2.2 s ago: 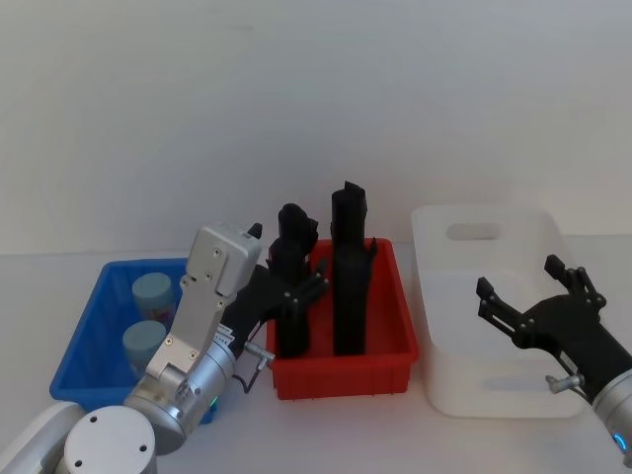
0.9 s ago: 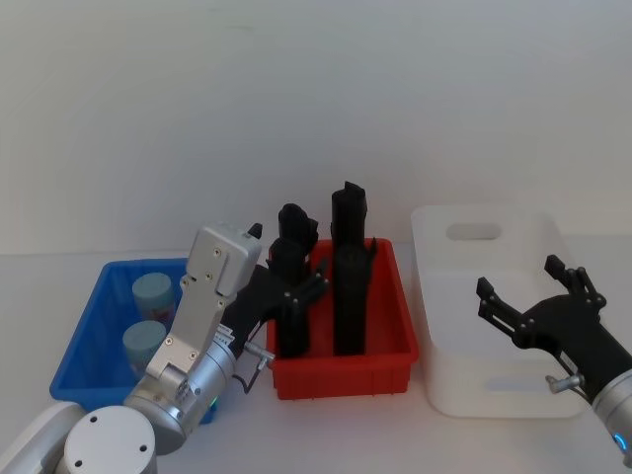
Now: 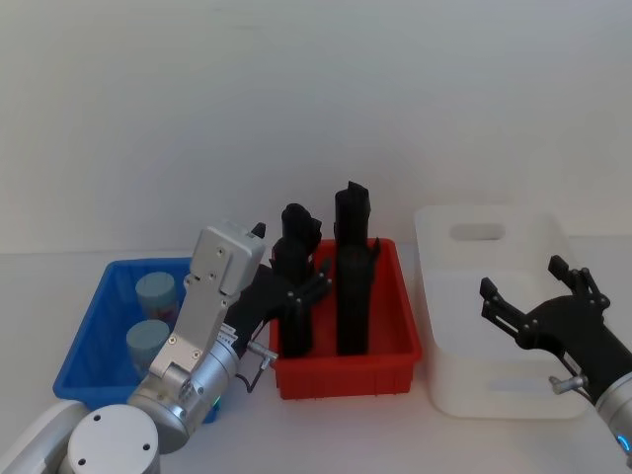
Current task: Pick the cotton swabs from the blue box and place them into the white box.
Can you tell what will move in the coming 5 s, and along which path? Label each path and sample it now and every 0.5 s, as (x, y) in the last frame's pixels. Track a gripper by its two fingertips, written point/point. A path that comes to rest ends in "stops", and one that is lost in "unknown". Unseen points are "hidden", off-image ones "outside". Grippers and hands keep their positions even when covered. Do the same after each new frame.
robot's right gripper: (484, 285)/(549, 264) (484, 285)/(549, 264) (471, 274)/(530, 251) (445, 272)/(493, 244) (416, 283)/(452, 248) (388, 281)/(418, 242) (360, 271)/(390, 232) (341, 275)/(371, 237) (326, 278)/(356, 241) stops

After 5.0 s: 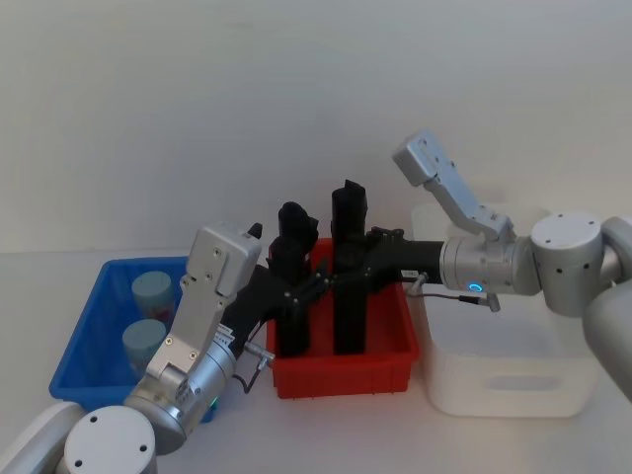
black roll of bags: (351, 299) (351, 298) (352, 297) (361, 255) (394, 194) (432, 180) (465, 196) (499, 212) (488, 242) (476, 272) (474, 283)
robot's left gripper: (259, 234)/(322, 265) (259, 234)/(322, 265) (259, 234)/(322, 265) (259, 234)/(322, 265) (259, 234)/(322, 265) (259, 234)/(322, 265) (259, 233)/(322, 265) (259, 234)/(322, 265) (259, 234)/(322, 265) (243, 217)/(306, 251) (168, 198)/(229, 236)
robot's right gripper: (325, 278)/(355, 242) (331, 271)/(350, 249) (333, 269)/(349, 249) (340, 232)/(357, 210) (373, 170)/(394, 145) (435, 128)/(461, 101) (489, 153)/(519, 129) (484, 183)/(512, 164) (462, 193)/(509, 163) (457, 195)/(508, 164) (457, 195)/(507, 165)

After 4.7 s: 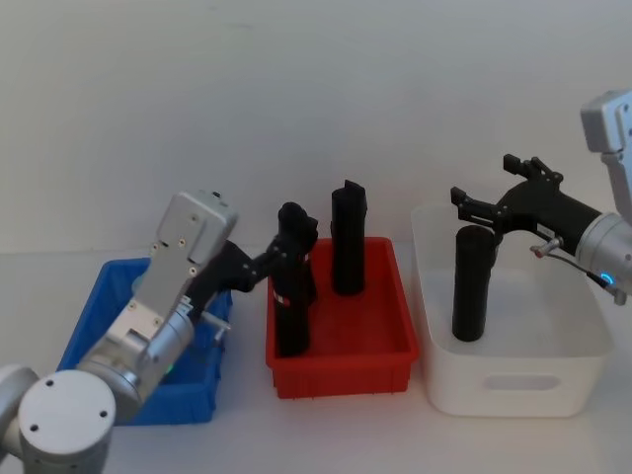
robot's left gripper: (216, 204)/(279, 240) (142, 207)/(202, 244) (123, 239)/(178, 275) (125, 260)/(178, 294) (121, 267)/(172, 299) (120, 288)/(169, 323) (115, 298)/(164, 333) (122, 308)/(171, 343) (123, 315)/(171, 349) (118, 321)/(167, 354) (121, 325)/(170, 356)

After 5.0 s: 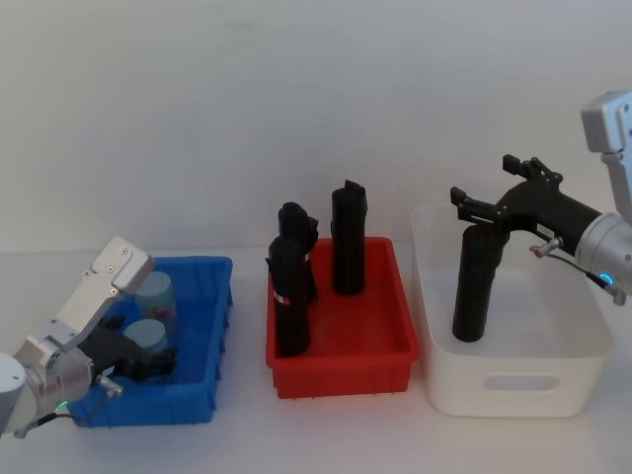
cotton swab jar with light blue lid: (147, 351) (150, 350) (150, 350) (147, 341) (143, 327) (138, 300) (154, 234) (209, 186) (286, 154) (315, 160) (343, 165)
robot's left gripper: (121, 325)/(170, 356) (129, 328)/(166, 352) (130, 329)/(166, 351) (130, 328)/(166, 350) (124, 305)/(162, 326) (117, 276)/(158, 297) (121, 210)/(165, 231) (179, 143)/(224, 166) (260, 123)/(306, 150) (307, 121)/(353, 150) (328, 128)/(374, 157)
robot's right gripper: (456, 195)/(506, 165) (456, 195)/(506, 165) (456, 195)/(506, 165) (456, 195)/(506, 165) (456, 195)/(506, 165) (456, 195)/(506, 165) (445, 196)/(492, 161) (409, 200)/(451, 156) (392, 218)/(429, 170) (371, 238)/(402, 183) (354, 237)/(382, 179)

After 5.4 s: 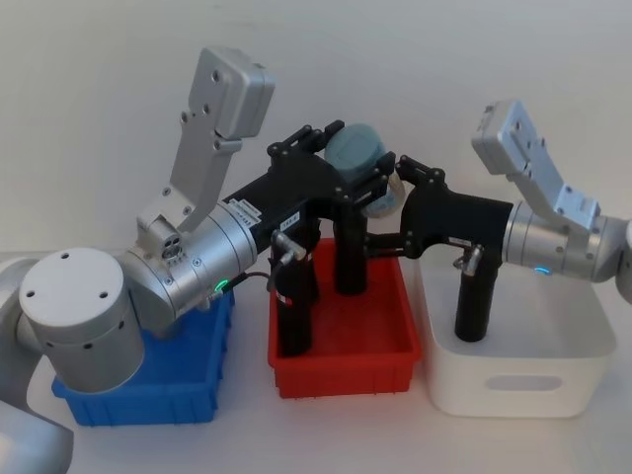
cotton swab jar with light blue lid: (365, 170) (368, 171) (368, 172) (368, 173) (364, 177) (360, 178) (364, 179) (368, 181) stops
robot's left gripper: (338, 135)/(383, 165) (345, 141)/(390, 171) (345, 142)/(390, 172) (345, 143)/(389, 173) (340, 144)/(384, 173) (337, 143)/(381, 172) (339, 142)/(383, 171) (343, 146)/(387, 175) (346, 150)/(390, 180) stops
robot's right gripper: (347, 232)/(375, 172) (344, 225)/(372, 164) (342, 225)/(371, 164) (344, 226)/(372, 166) (347, 228)/(375, 168) (350, 233)/(378, 175) (350, 238)/(377, 179) (349, 235)/(377, 176) (348, 229)/(376, 169) (350, 214)/(370, 174) (351, 213)/(370, 174)

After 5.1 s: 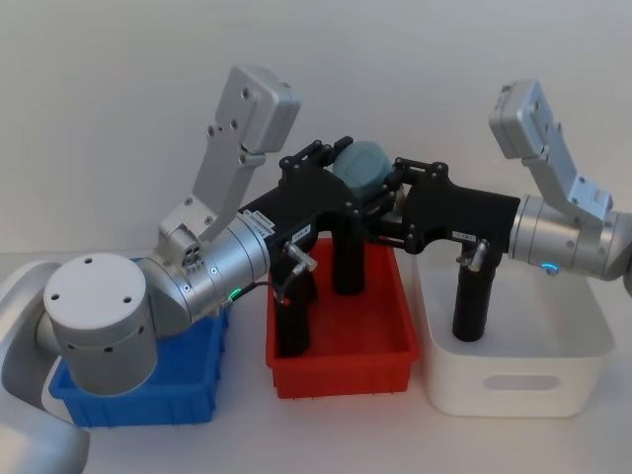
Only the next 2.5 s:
cotton swab jar with light blue lid: (370, 184) (371, 180) (382, 172) (438, 173) (491, 190) (537, 267)
robot's right gripper: (351, 213)/(370, 174) (351, 211)/(370, 172) (361, 204)/(382, 166) (406, 194)/(432, 160) (463, 201)/(495, 174) (519, 231)/(555, 213)

